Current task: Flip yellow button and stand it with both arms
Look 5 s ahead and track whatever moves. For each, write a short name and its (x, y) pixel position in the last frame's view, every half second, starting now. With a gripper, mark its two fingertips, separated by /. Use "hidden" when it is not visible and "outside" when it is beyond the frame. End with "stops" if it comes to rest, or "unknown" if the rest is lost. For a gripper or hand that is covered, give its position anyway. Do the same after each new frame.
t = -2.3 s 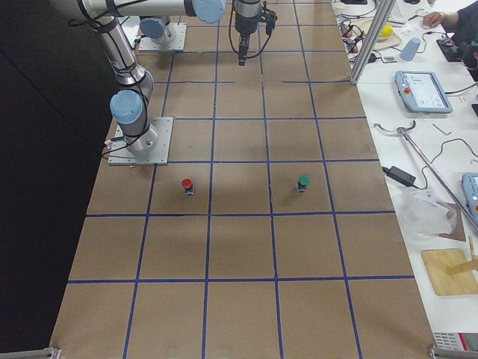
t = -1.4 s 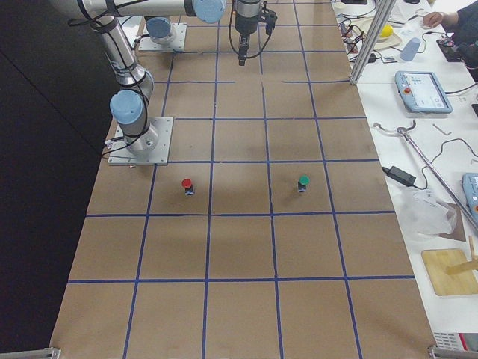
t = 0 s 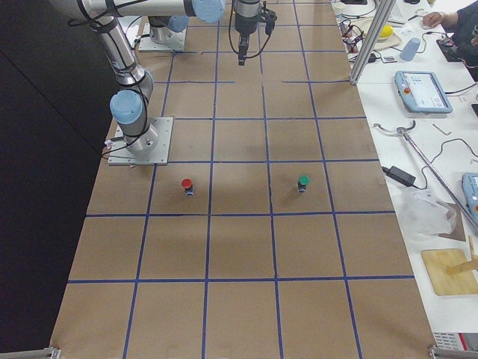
robot gripper: (241, 65)/(242, 61) (241, 65)/(242, 61) (241, 66)/(242, 62) (241, 65)/(241, 61) (240, 64)/(241, 60) (239, 63)/(240, 59) (241, 57)/(240, 53) (243, 49)/(240, 45) (242, 39)/(239, 35) (240, 27)/(237, 23) (238, 15)/(235, 11)

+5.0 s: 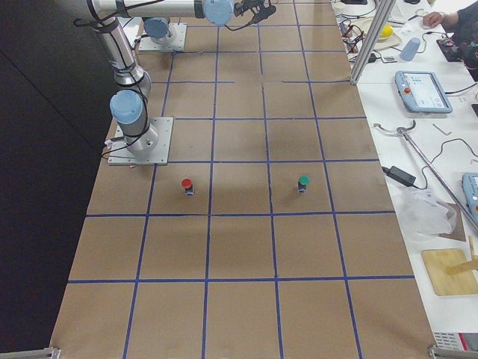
yellow push button: hidden hidden hidden hidden hidden (252, 7) (252, 26) (252, 63) (241, 105) (239, 131) (238, 156)
robot gripper: (238, 14)/(235, 10) outside outside outside outside (251, 9)/(247, 6) (250, 29)/(247, 25) (249, 66)/(245, 63) (240, 108)/(237, 105) (238, 135)/(237, 131) (238, 161)/(239, 157)

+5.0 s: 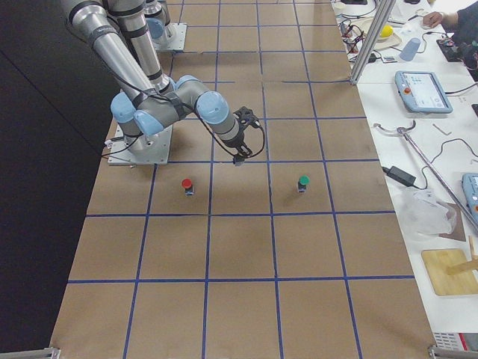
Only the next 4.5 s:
yellow push button: (238, 159) (240, 165) (241, 172) (242, 178) stops
robot gripper: (238, 163)/(239, 159) (240, 170)/(241, 166) (242, 178)/(242, 173) (244, 184)/(244, 180) (247, 187)/(247, 182) (250, 186)/(250, 180) (248, 149)/(248, 144) (247, 112)/(246, 107) (245, 81)/(245, 76) (243, 70)/(243, 67)

